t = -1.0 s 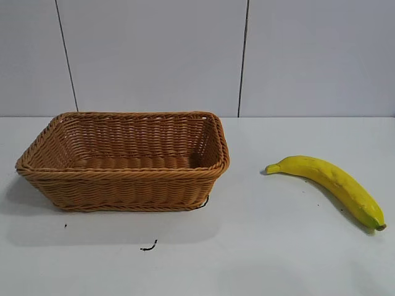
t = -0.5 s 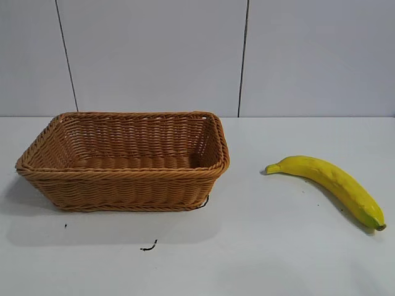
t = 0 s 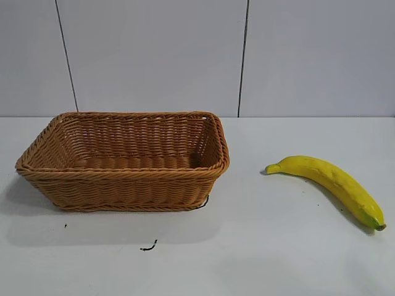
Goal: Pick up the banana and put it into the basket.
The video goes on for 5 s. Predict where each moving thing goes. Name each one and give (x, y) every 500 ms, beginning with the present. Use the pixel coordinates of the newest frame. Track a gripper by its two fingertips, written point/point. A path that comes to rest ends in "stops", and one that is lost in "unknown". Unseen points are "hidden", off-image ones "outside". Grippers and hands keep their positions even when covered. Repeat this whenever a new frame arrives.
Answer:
yellow banana: (335, 181) (335, 181) (335, 181) (335, 181) (335, 181) (335, 181) (335, 181) (332, 179) (336, 166) (280, 124) (224, 82)
black robot gripper: outside outside outside (330, 133)/(383, 126) (318, 171)/(367, 161) (314, 178)/(362, 168) (312, 191)/(360, 180) (326, 187)/(350, 179) (331, 174)/(354, 166) (277, 132)/(297, 123) (222, 91)/(240, 80)

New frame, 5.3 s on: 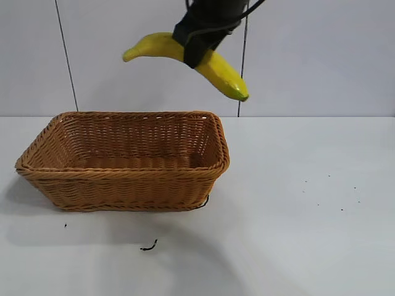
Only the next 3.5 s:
yellow banana: (192, 59) (137, 103) (126, 133) (128, 152) (134, 159) (138, 164) stops
black robot gripper: (191, 68)/(208, 56) (136, 113)/(150, 104) (125, 134)/(137, 124) (140, 132)/(159, 121) (184, 98)/(222, 89) (233, 87)/(281, 80) (291, 116)/(333, 109) (348, 145)/(385, 139)

